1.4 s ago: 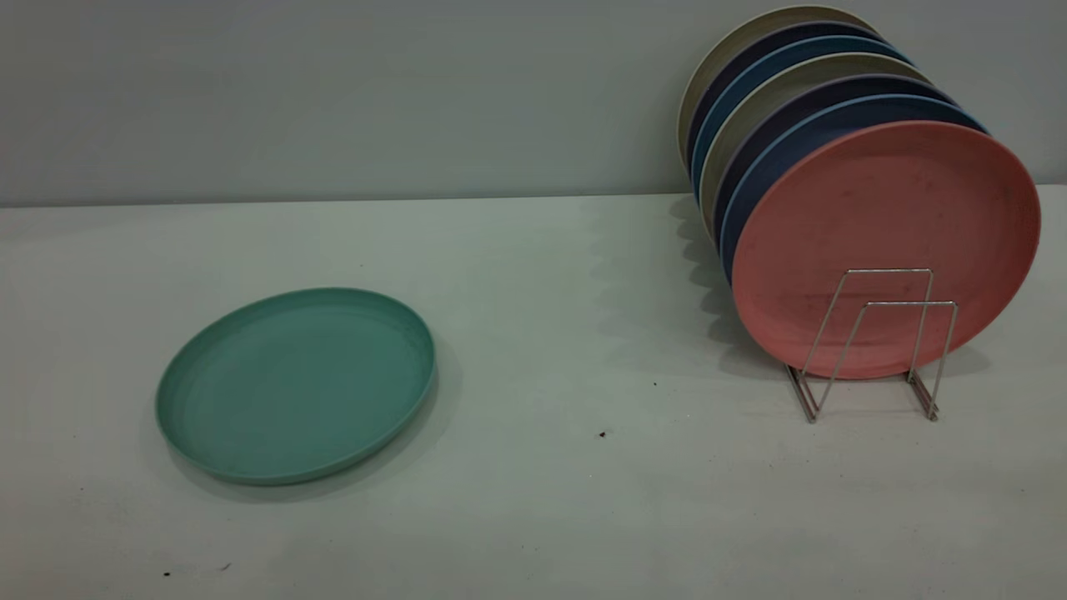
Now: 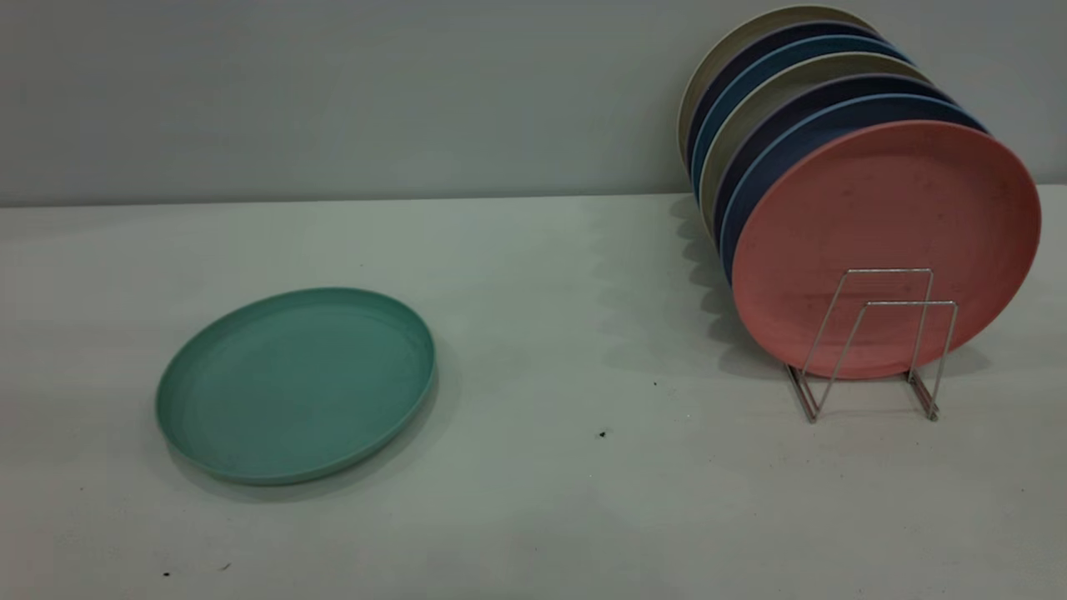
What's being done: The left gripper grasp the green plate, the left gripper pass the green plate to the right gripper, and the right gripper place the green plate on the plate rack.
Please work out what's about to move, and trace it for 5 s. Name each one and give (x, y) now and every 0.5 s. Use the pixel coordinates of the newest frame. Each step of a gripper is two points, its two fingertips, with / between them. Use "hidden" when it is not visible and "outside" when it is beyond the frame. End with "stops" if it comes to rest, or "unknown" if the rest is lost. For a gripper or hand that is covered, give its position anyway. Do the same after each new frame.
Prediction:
green plate: (297, 385) (297, 385) (297, 385) (297, 385) (298, 385) (308, 380) (327, 355) (366, 307) (492, 284) (625, 273) (634, 293)
robot's left gripper: outside (47, 295)/(125, 268) (42, 328)/(104, 289) (120, 405)/(168, 360) (159, 438)/(199, 398) (171, 435)/(206, 401) (209, 407)/(214, 402) (228, 356)/(229, 355) (357, 312)/(359, 312) (495, 285)/(496, 284) (488, 298)/(489, 298)
robot's right gripper: outside outside outside outside outside outside outside (1004, 151)/(1065, 167) (891, 208)/(939, 226) (820, 250)/(866, 268) (835, 254)/(885, 270)

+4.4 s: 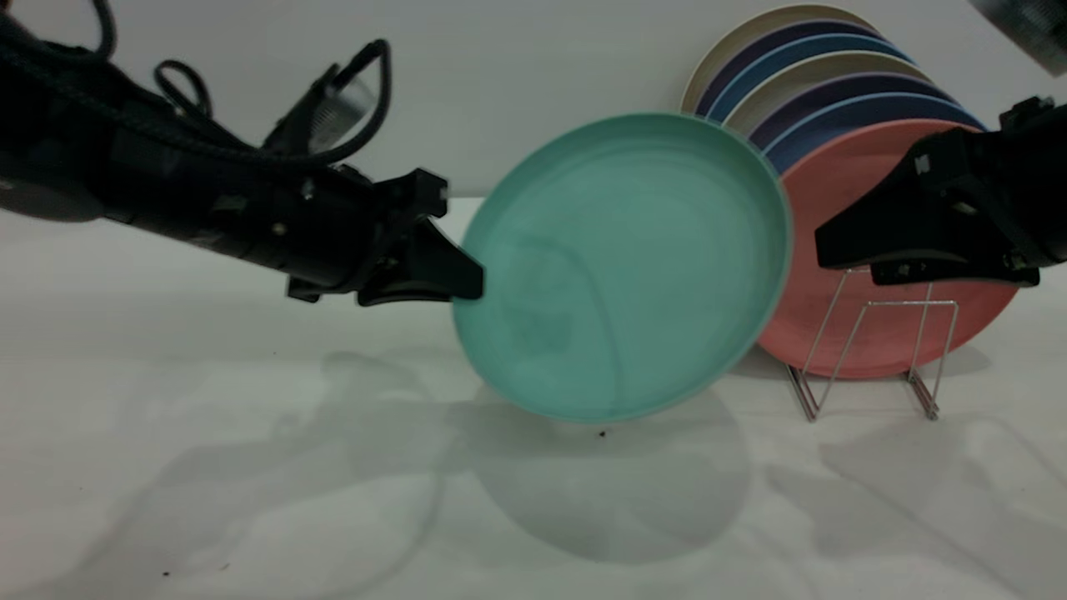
green plate: (622, 267) (632, 289) (639, 293) (684, 299) (701, 306) (707, 314) (707, 319) (732, 348) (815, 357) (967, 293) (1004, 169)
robot's left gripper: (476, 284)/(477, 283) (491, 295)/(492, 295) (487, 298)/(488, 298) (522, 298)/(523, 297) (538, 313)/(539, 313) (546, 307)/(548, 306) (551, 309)/(597, 283) (475, 355)/(527, 335) (365, 373)/(411, 354) (346, 377)/(392, 359) (340, 374)/(388, 358)
robot's right gripper: (825, 249)/(871, 266) (831, 252)/(879, 268) (808, 230)/(851, 252) (776, 272)/(819, 294) (784, 282)/(800, 291) (795, 290)/(805, 295) (797, 293)/(806, 297) (818, 310)/(827, 312) (854, 289)/(861, 285) outside outside

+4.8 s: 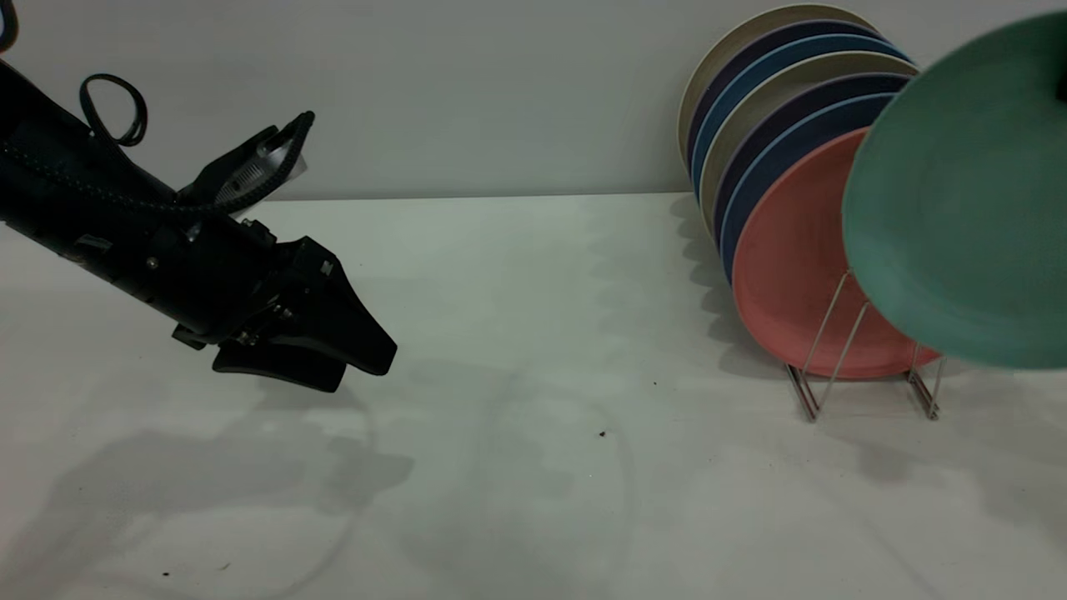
green plate: (1024, 188) (964, 130) (941, 138) (923, 158) (913, 211) (902, 269) (902, 279) stops
robot's left gripper: (341, 375)/(389, 358) (336, 372)/(385, 357) (335, 372)/(383, 356) (334, 371)/(383, 356) (333, 371)/(382, 356) (331, 370)/(380, 355) (234, 297)/(291, 288) outside outside outside outside
robot's right gripper: outside (1021, 6)/outside (984, 30)/(982, 18) (956, 59)/(954, 47) (932, 130)/(930, 119) (935, 165)/(925, 129) (941, 119)/(974, 84) (1048, 41)/outside outside outside outside

